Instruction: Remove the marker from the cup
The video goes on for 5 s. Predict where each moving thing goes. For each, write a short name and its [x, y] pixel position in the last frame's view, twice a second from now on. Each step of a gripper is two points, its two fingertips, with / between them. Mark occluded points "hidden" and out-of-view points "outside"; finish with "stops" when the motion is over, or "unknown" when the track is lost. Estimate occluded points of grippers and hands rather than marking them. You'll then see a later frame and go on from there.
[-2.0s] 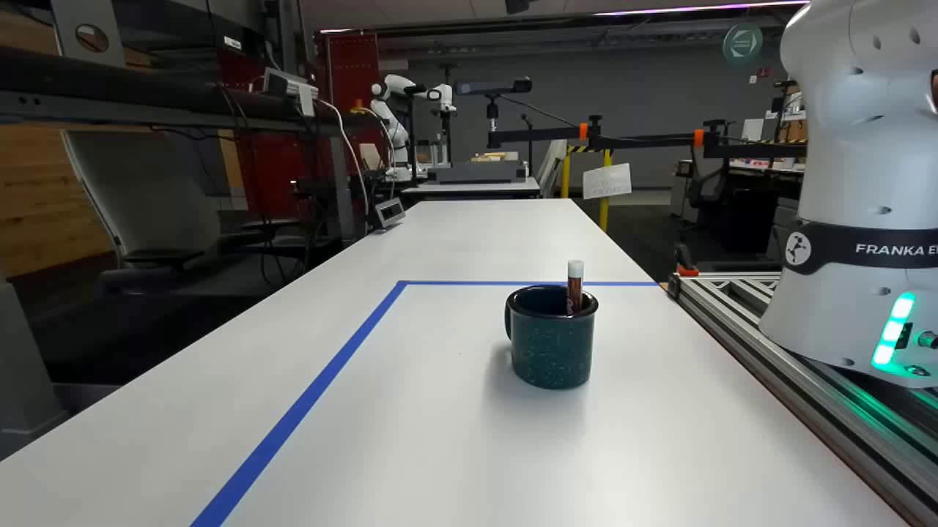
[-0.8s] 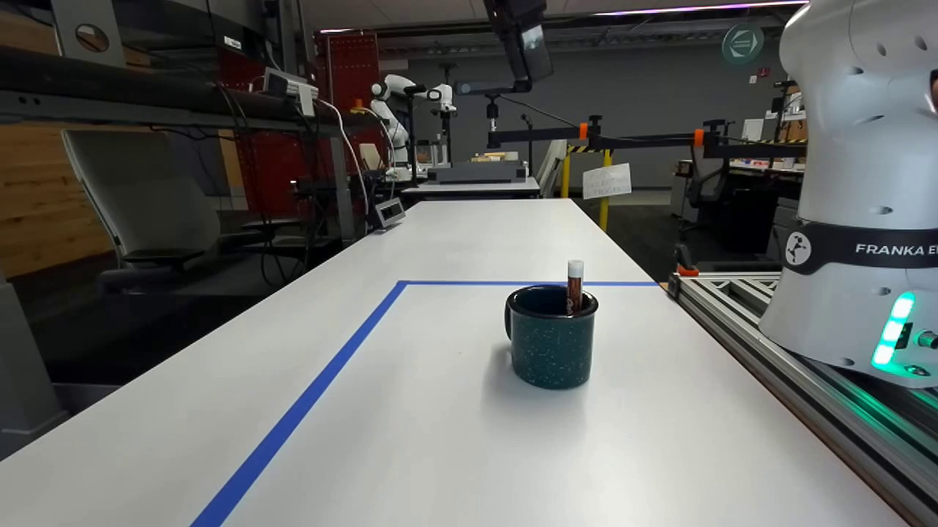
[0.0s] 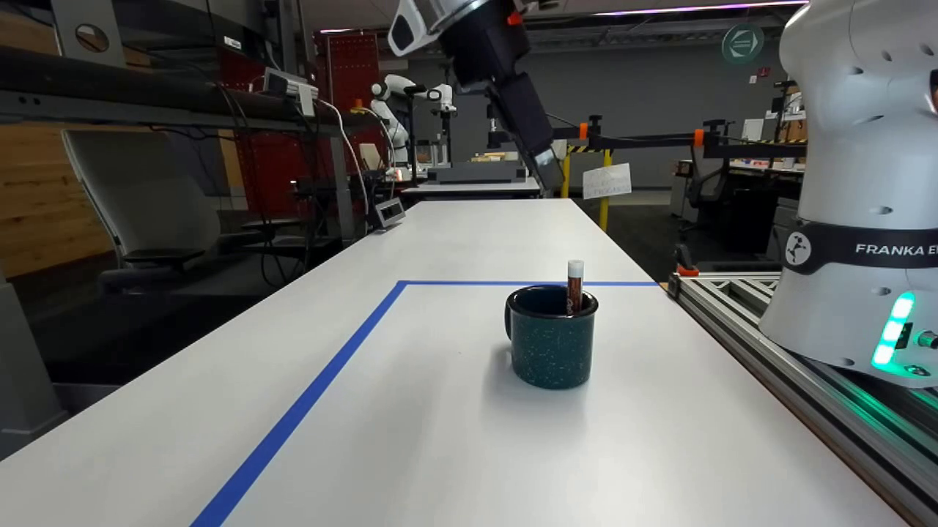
brown Expo marker: [573, 312] [573, 312] [573, 312] [573, 312] [573, 312] [573, 312] [573, 312] [572, 312] [571, 305] [573, 273] [542, 213]
gripper: [535, 166]/[553, 184] [553, 201]/[573, 224] [559, 226]/[578, 251] [558, 246]/[577, 273] [555, 254]/[574, 282] [560, 262]/[575, 285] [564, 269]/[575, 286] [569, 277]/[573, 284] [569, 276]/[574, 283] [577, 239]/[582, 244] [546, 180]/[549, 183]

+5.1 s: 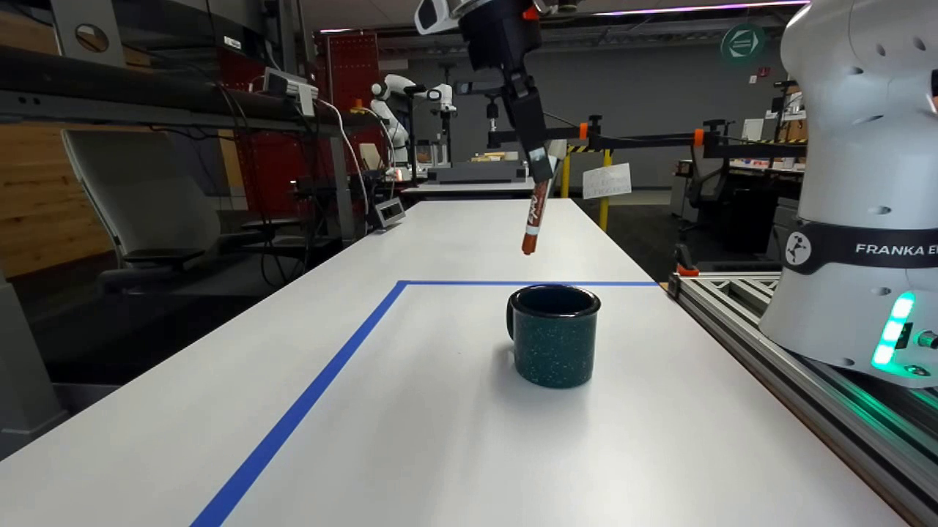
brown Expo marker: [538, 205] [487, 209] [481, 233] [483, 252] [473, 280] [470, 309] [486, 312] [495, 314] stops
gripper: [540, 176]/[542, 179] [494, 183]/[493, 187] [492, 212]/[490, 216] [495, 233]/[494, 237] [475, 267]/[474, 272] [491, 304]/[492, 310] [511, 309]/[512, 315] [528, 288]/[532, 307] [530, 224]/[541, 246] [519, 169]/[527, 185] [519, 167]/[526, 183]

